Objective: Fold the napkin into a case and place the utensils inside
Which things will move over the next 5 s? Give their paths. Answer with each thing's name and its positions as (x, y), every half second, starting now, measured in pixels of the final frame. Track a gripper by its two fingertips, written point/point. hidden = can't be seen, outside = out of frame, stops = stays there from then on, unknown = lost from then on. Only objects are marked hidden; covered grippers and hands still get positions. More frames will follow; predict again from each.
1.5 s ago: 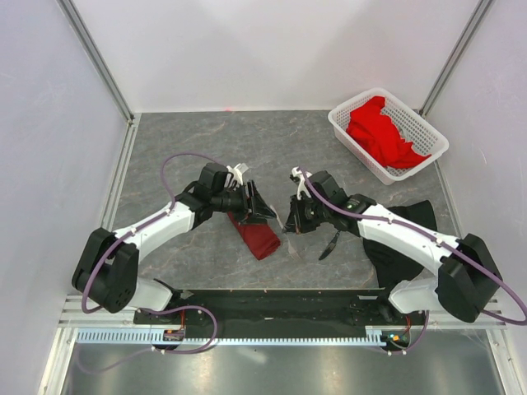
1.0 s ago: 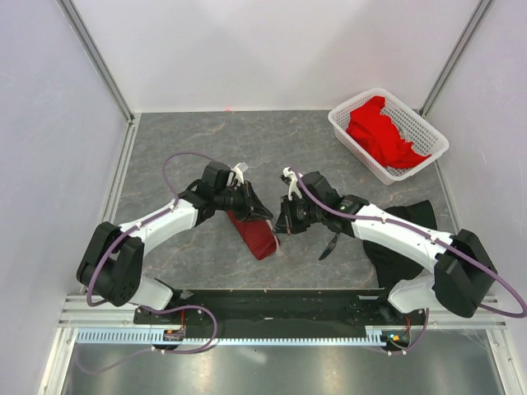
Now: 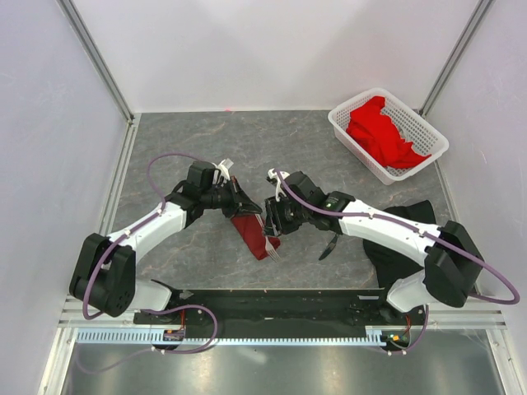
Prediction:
silver fork: (265, 235) (264, 231) (262, 227) (263, 228) (267, 232) (266, 229) (266, 224) (266, 226) (264, 226) (260, 224) (256, 222)
robot's left gripper: (261, 210)/(261, 210) (261, 210)/(261, 210) (237, 200)/(239, 198) (234, 201)/(234, 201) (236, 198)/(236, 198) (236, 196)/(236, 196) (236, 196)/(236, 196) (236, 197)/(236, 197) (237, 197)/(237, 197) stops
robot's right gripper: (264, 233)/(271, 230) (265, 234)/(265, 234) (265, 235)/(265, 235) (265, 230)/(265, 230) (269, 234)/(269, 234) (269, 235)/(269, 235) (268, 227)/(268, 227) (267, 228)/(267, 228) (269, 232)/(269, 232) (263, 229)/(263, 229) (257, 225)/(257, 225)

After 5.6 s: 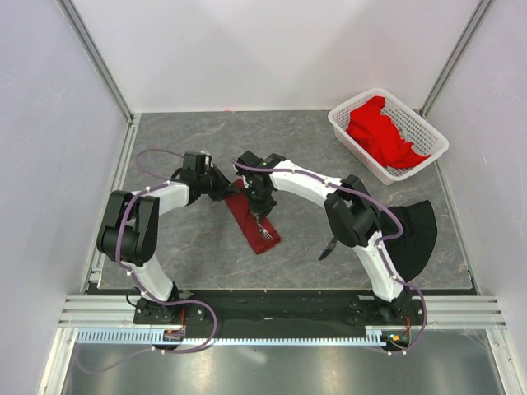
dark red folded napkin: (252, 216) (251, 213) (250, 210) (251, 208) stops
silver fork: (256, 218) (254, 212) (251, 207) (251, 205) (251, 202) (251, 201) (251, 201) (251, 201) hidden hidden (251, 201)
silver table knife: (336, 236) (336, 236) (336, 236) (336, 236) (336, 236) (336, 236) (335, 236) (332, 234) (329, 231) (315, 226) (305, 225)
robot's left gripper: (240, 191)/(240, 191) (235, 188)/(235, 188) (235, 188)/(235, 188) (235, 187)/(235, 187) (234, 184)/(234, 184) (258, 200)/(263, 198) (261, 209)/(269, 206) (258, 210)/(267, 208) (267, 218)/(277, 215) (288, 211)/(298, 207) (298, 207)/(306, 203)
robot's right gripper: (258, 221)/(258, 221) (255, 214)/(255, 214) (251, 210)/(251, 210) (252, 202)/(252, 202) (251, 197)/(261, 192) (316, 214)/(342, 214) (326, 221)/(343, 226) (332, 225)/(339, 228) (328, 225)/(328, 225) (309, 216)/(309, 216) (304, 218)/(304, 218)

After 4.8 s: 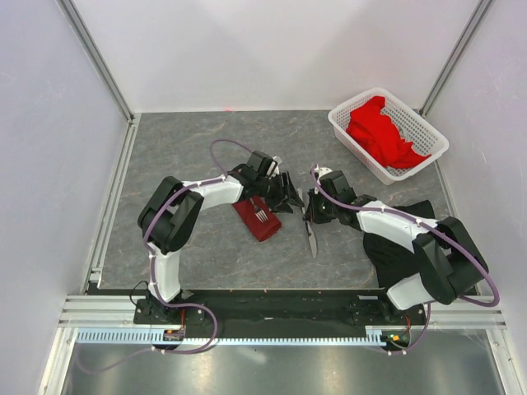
silver table knife: (307, 224) (302, 227) (300, 229) (302, 228) (296, 225) (282, 219) (268, 220) (265, 220) (266, 220) (265, 219) (260, 216)
robot's left gripper: (293, 211)/(304, 205) (302, 204)/(302, 204) (298, 204)/(298, 204) (298, 203)/(298, 203) (297, 202)/(297, 202) (249, 177)/(254, 174) (228, 185)/(228, 185) (224, 189)/(224, 189) (225, 187)/(225, 187) stops
robot's right gripper: (306, 218)/(306, 218) (303, 219)/(303, 219) (293, 224)/(301, 222) (295, 224)/(300, 222) (297, 222)/(298, 222) (279, 215)/(279, 215) (265, 217)/(265, 217) (266, 221)/(266, 221) (267, 223)/(267, 223) (267, 224)/(267, 224) (257, 218)/(257, 218)

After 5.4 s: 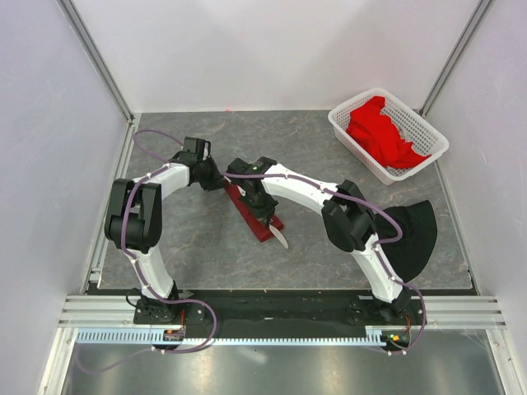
silver table knife: (265, 220) (267, 221) (269, 222) (266, 220) (261, 216) (263, 218) (259, 213) (255, 208) (251, 205) stops
robot's right gripper: (266, 223)/(266, 223) (269, 223)/(269, 223) (271, 225)/(271, 225) (268, 222)/(268, 222) (261, 220)/(261, 220) (265, 222)/(265, 222) (257, 213)/(257, 213) (254, 208)/(254, 208) (250, 207)/(250, 207) (249, 206)/(249, 206) (246, 206)/(252, 203)

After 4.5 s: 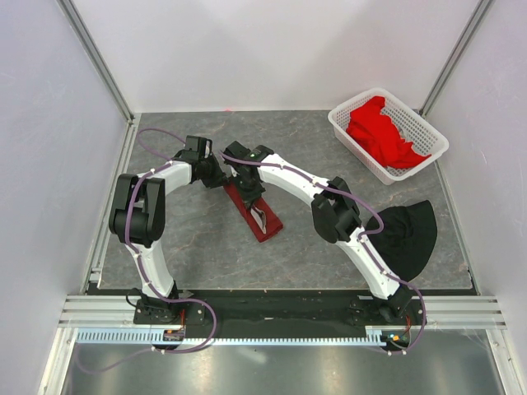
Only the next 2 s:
robot's left gripper: (229, 182)/(229, 182) (229, 182)/(229, 182) (229, 182)/(229, 182) (245, 193)/(245, 193) (243, 197)/(244, 197)
robot's right gripper: (248, 206)/(249, 206) (246, 206)/(253, 203) (260, 204)/(269, 199) (281, 210)/(295, 205) (287, 221)/(304, 216)

